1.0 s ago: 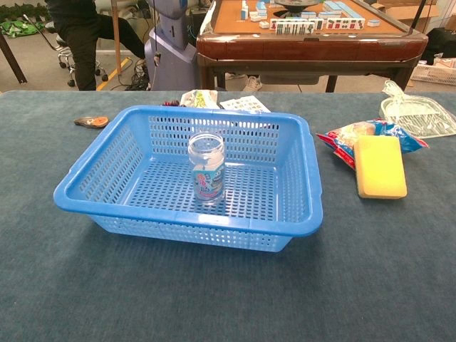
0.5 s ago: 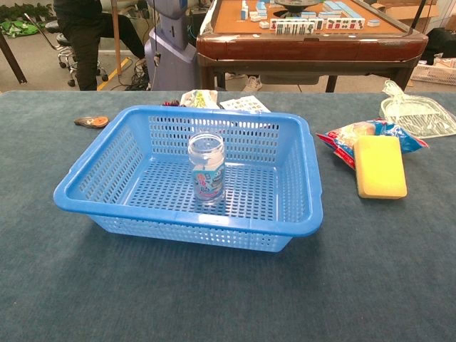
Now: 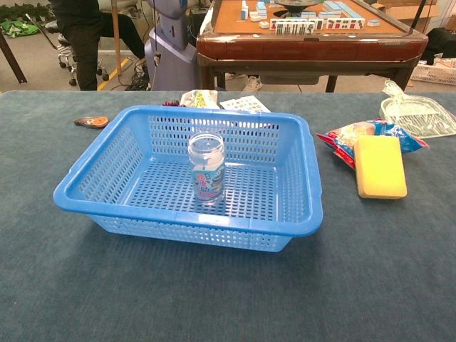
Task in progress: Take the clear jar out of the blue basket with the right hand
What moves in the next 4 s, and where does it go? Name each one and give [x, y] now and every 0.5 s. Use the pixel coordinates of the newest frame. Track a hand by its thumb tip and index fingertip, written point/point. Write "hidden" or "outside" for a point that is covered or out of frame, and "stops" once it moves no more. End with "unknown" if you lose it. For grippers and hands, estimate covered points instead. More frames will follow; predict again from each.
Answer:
clear plastic jar: [207, 169] [207, 169] [207, 169] [207, 169] [208, 130] [293, 96] [375, 154] [374, 195] [370, 202]
robot hand: outside [351, 140]/[281, 66] [238, 178]/[180, 112] [208, 177]/[177, 140] [207, 135]/[187, 113] [296, 99]/[270, 78] [383, 158]/[349, 135] [403, 183]/[350, 130] outside

